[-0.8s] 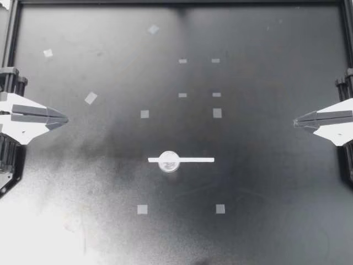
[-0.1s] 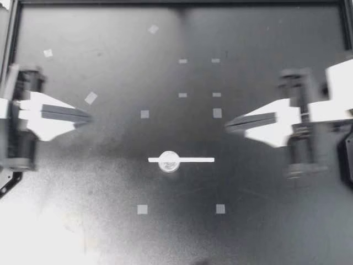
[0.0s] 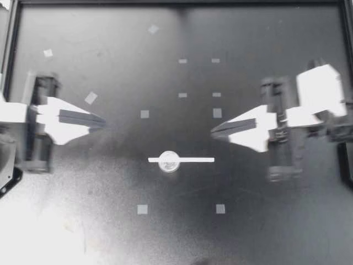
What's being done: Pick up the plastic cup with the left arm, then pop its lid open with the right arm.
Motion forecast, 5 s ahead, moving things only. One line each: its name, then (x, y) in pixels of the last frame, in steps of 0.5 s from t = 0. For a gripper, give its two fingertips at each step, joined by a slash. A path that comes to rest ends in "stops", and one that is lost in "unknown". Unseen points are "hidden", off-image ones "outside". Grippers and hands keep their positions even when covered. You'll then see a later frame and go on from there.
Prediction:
clear plastic cup: (169, 162) (169, 162) (169, 162) (169, 162) (169, 162) (169, 162) (169, 162) (171, 162) (173, 163) (174, 163) (171, 154)
clear plastic lid: (169, 161) (169, 161) (169, 161) (169, 161) (169, 161) (169, 161) (169, 161) (173, 162) (177, 163) (179, 163) (175, 154)
robot's left gripper: (91, 119)/(91, 119) (118, 134)/(118, 136) (133, 139)/(132, 163) (145, 152)/(144, 176) (150, 154)/(150, 182) (154, 148)/(155, 176) (160, 149)/(160, 176) (164, 148)/(165, 175) (165, 147)/(166, 175) (166, 153)/(167, 170) (164, 151)/(164, 165)
robot's right gripper: (224, 127)/(224, 127) (194, 142)/(194, 142) (179, 153)/(179, 153) (178, 159)/(178, 159) (174, 163)/(174, 163) (176, 164)/(176, 164) (176, 163)/(176, 163) (177, 159)/(177, 159) (182, 159)/(182, 159) (182, 159)/(182, 159) (192, 152)/(192, 152)

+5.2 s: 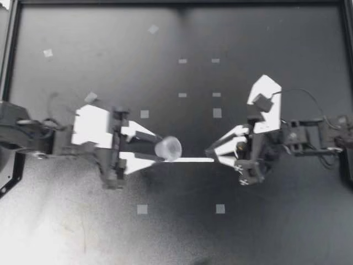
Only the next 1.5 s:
clear plastic cup: (168, 149) (164, 146) (160, 142) (157, 140)
clear plastic lid: (172, 149) (150, 154) (128, 160) (110, 164)
robot's left gripper: (160, 142)/(160, 157) (143, 130)/(143, 146) (152, 133)/(151, 149) (151, 133)/(151, 149)
robot's right gripper: (208, 153)/(210, 146) (191, 148)/(183, 149) (194, 138)/(176, 137) (221, 135)/(194, 130)

